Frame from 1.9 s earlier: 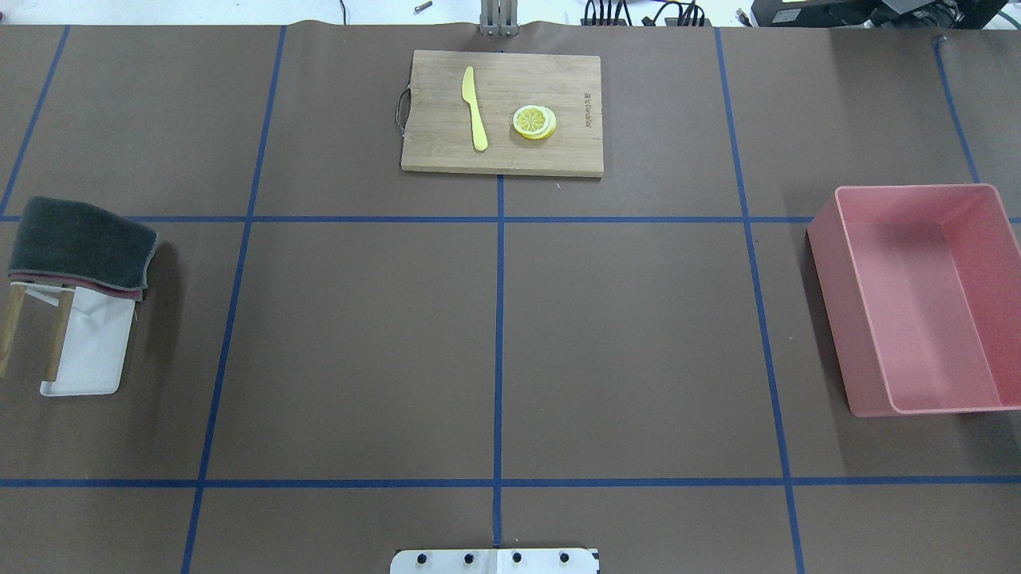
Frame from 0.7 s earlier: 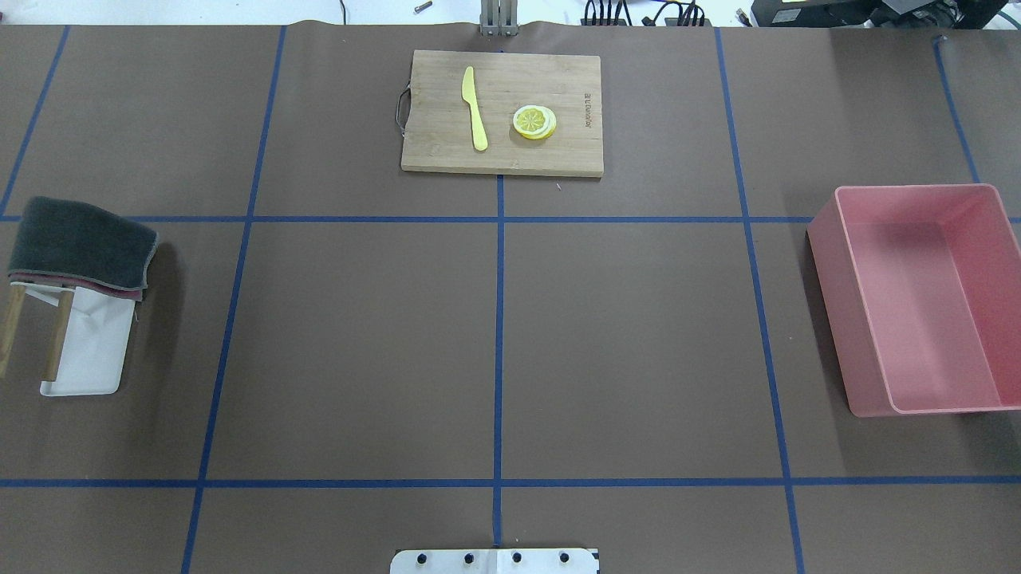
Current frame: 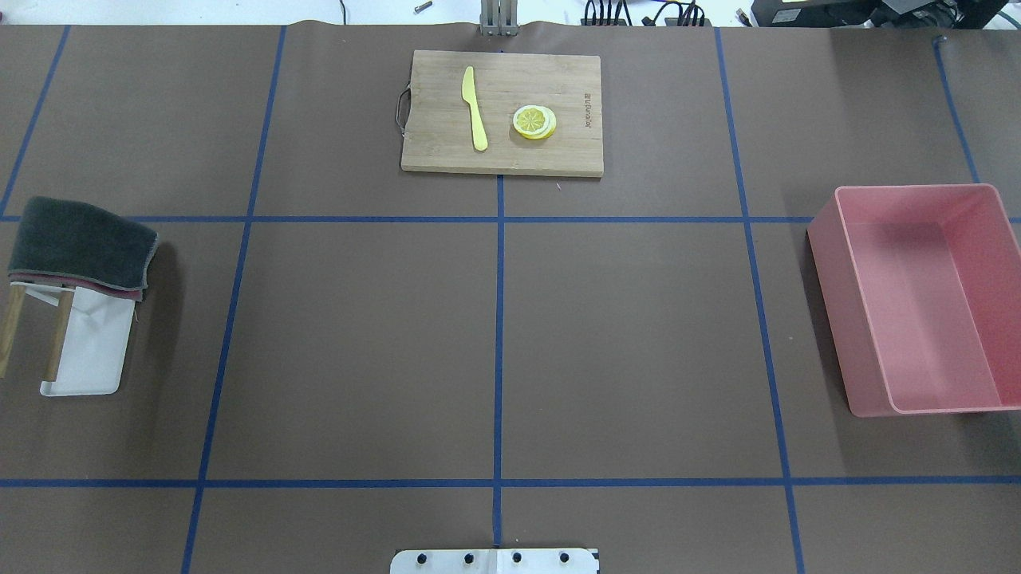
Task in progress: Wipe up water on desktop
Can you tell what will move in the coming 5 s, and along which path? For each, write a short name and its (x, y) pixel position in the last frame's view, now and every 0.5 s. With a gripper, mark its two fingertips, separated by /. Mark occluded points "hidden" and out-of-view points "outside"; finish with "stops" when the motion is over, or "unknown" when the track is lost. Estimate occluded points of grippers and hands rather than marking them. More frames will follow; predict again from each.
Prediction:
robot's left gripper: outside outside outside outside outside outside outside outside/(36, 210) (21, 233)/(50, 227) (39, 236)/(42, 236) (42, 240)/(43, 240)

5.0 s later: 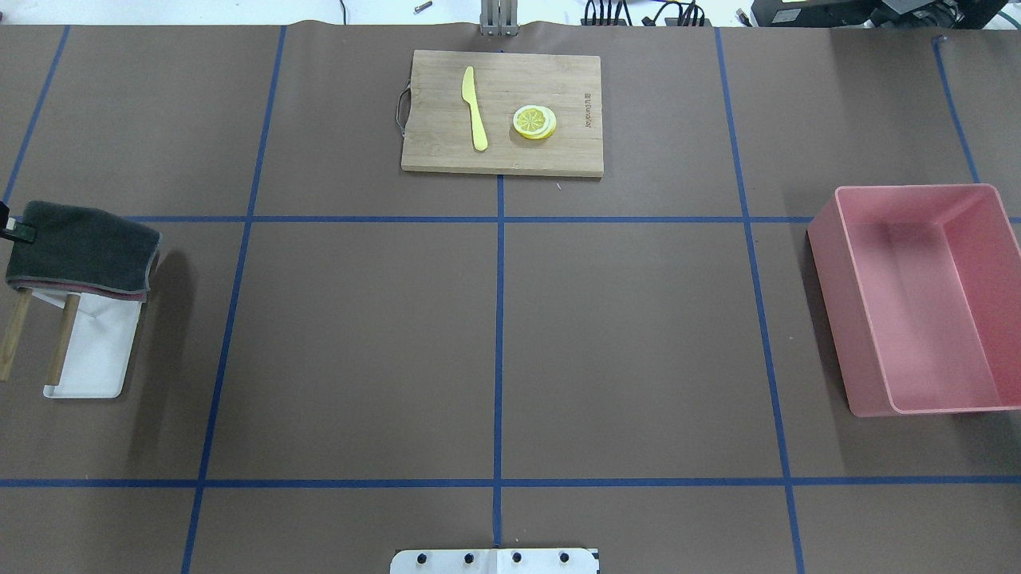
dark grey cloth: (83, 252) (64, 231) (40, 198) (38, 144) (68, 61) (164, 69) (260, 80) (344, 87) (443, 126) (491, 140) (499, 144)
robot's left gripper: (41, 239)/(43, 239) (10, 219)/(11, 219) outside outside (19, 13)/(20, 10) (135, 9)/(136, 7) (237, 31)/(238, 29) (315, 40)/(316, 38) (437, 87)/(439, 84) (479, 103)/(481, 101) (485, 102)/(487, 100)
robot's right gripper: outside outside outside outside (951, 123)/(1005, 111) (767, 118)/(813, 90) (655, 124)/(705, 87) (561, 154)/(616, 116) (524, 178)/(581, 137) (519, 189)/(573, 147) (520, 192)/(564, 158)

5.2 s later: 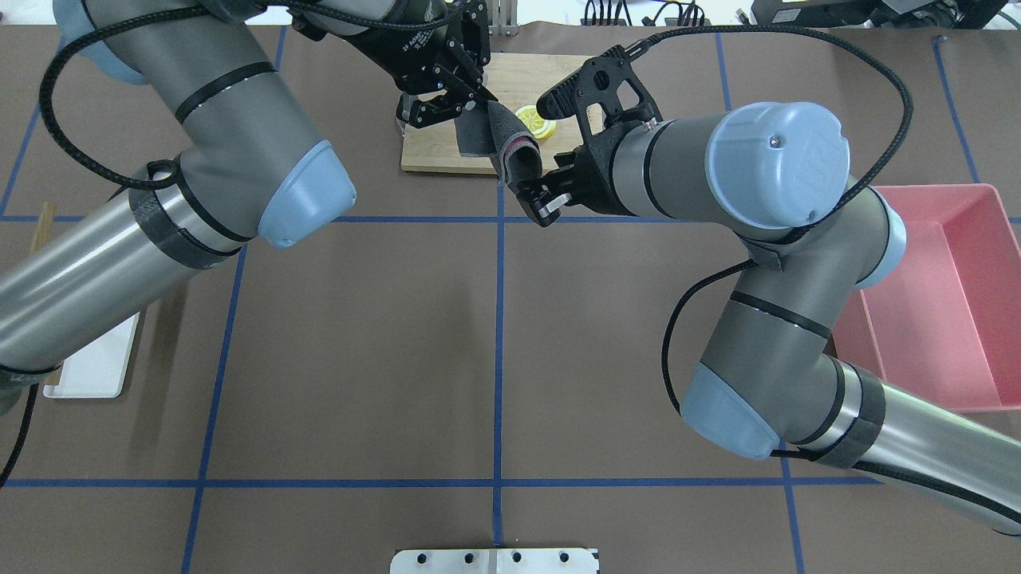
dark grey cloth: (501, 145) (512, 154) (519, 158) (517, 159) (516, 159) (513, 159) (511, 158) (513, 166) (519, 178) (543, 189) (603, 198)
robot's left gripper: (488, 105)/(489, 102) (502, 119)/(504, 116) (512, 123)/(513, 120) (510, 124)/(511, 122) (509, 125)/(510, 123) (507, 124)/(508, 121) (504, 122)/(506, 120) (503, 123)/(506, 119) (489, 135)/(511, 96) (442, 144)/(487, 76) (324, 137)/(386, 106)
robot's right gripper: (522, 190)/(558, 163) (526, 185)/(548, 168) (533, 181)/(542, 173) (534, 180)/(542, 174) (529, 183)/(546, 170) (530, 183)/(546, 171) (531, 184)/(545, 173) (536, 180)/(537, 179) (536, 181)/(538, 180) (550, 179)/(552, 178) (612, 188)/(613, 187)

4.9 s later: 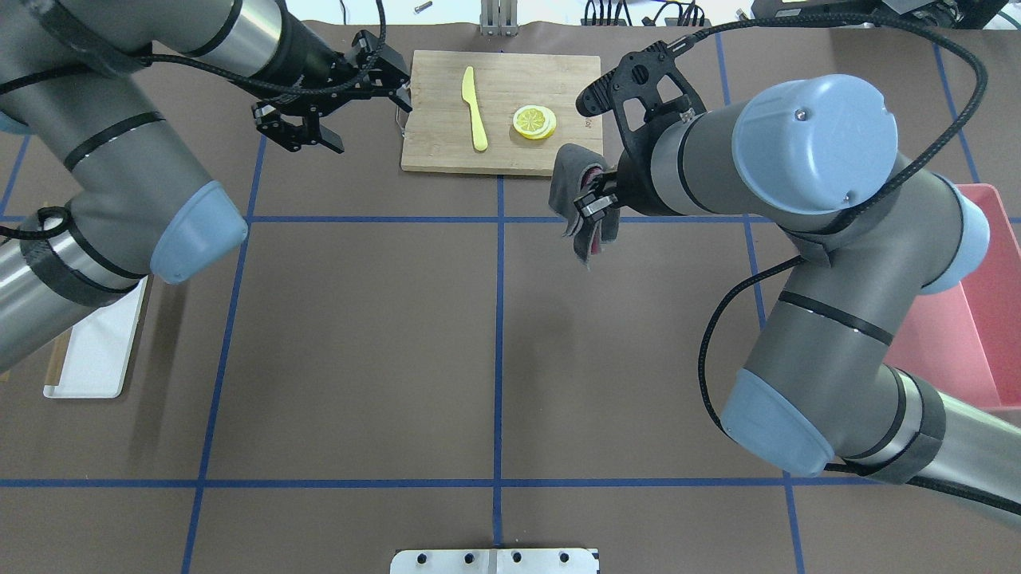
dark grey cloth: (582, 198) (662, 197) (713, 197) (730, 220) (711, 257) (692, 295) (656, 332) (613, 372) (571, 402) (579, 359) (613, 302)
robot's left gripper: (351, 143)/(411, 104) (241, 94)/(309, 79) (132, 54)/(204, 64) (31, 35)/(107, 52) outside/(53, 58) outside/(29, 58) outside/(30, 58) stops
robot's right gripper: (593, 186)/(594, 185) (681, 182)/(682, 181) (734, 180)/(735, 179) (766, 199)/(767, 198) (749, 243)/(750, 242) (717, 286)/(718, 284) (664, 331)/(665, 330) (603, 379)/(604, 378) (551, 401)/(552, 400) (563, 352)/(564, 351) (606, 290)/(607, 289)

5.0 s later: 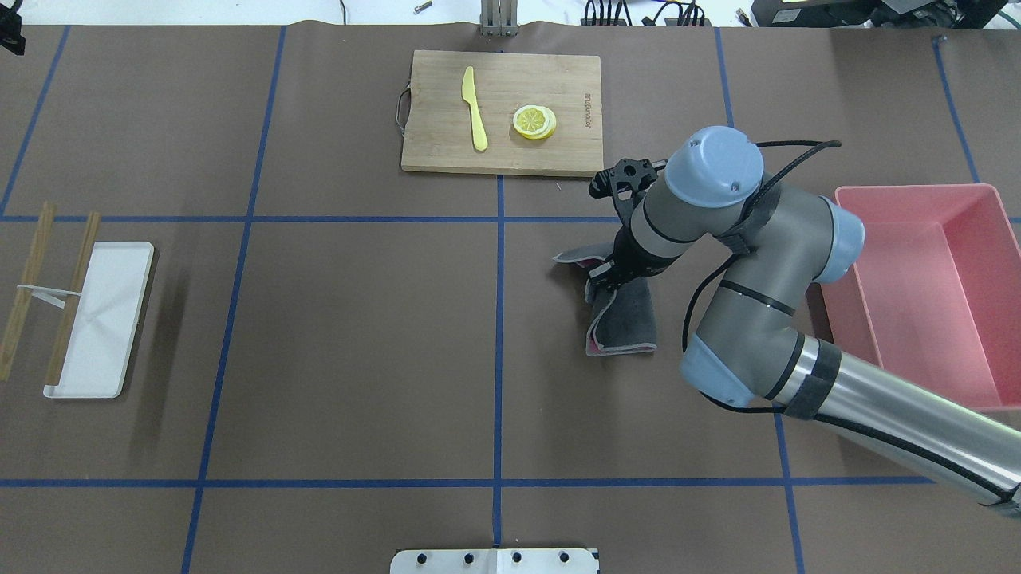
dark grey cloth: (614, 300) (664, 261) (681, 279) (704, 346) (723, 403) (709, 373) (697, 292) (717, 181) (788, 88) (860, 122) (916, 202)
robot's left gripper: outside/(25, 52) outside/(26, 51) outside/(26, 54) outside/(24, 60) outside/(22, 61) outside/(23, 58) outside/(26, 54) outside/(26, 55) outside/(2, 70) outside outside
robot's right gripper: (608, 287)/(609, 287) (664, 243)/(665, 242) (664, 263)/(665, 262) (695, 352)/(696, 351) (734, 408)/(735, 408) (703, 370)/(704, 370) (691, 274)/(692, 274) (726, 166)/(727, 166) (808, 71)/(809, 71) (914, 74)/(915, 74) (946, 184)/(947, 184)

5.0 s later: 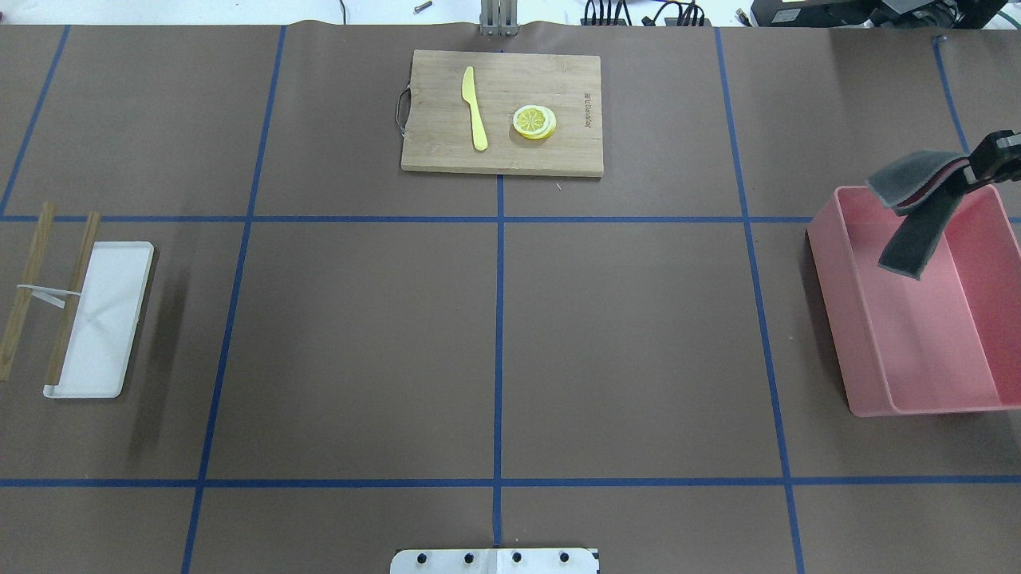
dark grey cloth: (919, 206) (949, 242) (908, 280) (890, 290) stops
robot's right gripper: (948, 187)/(949, 187) (980, 231)/(982, 231) (992, 245)/(1003, 245) (1013, 235)/outside outside outside outside outside outside outside outside

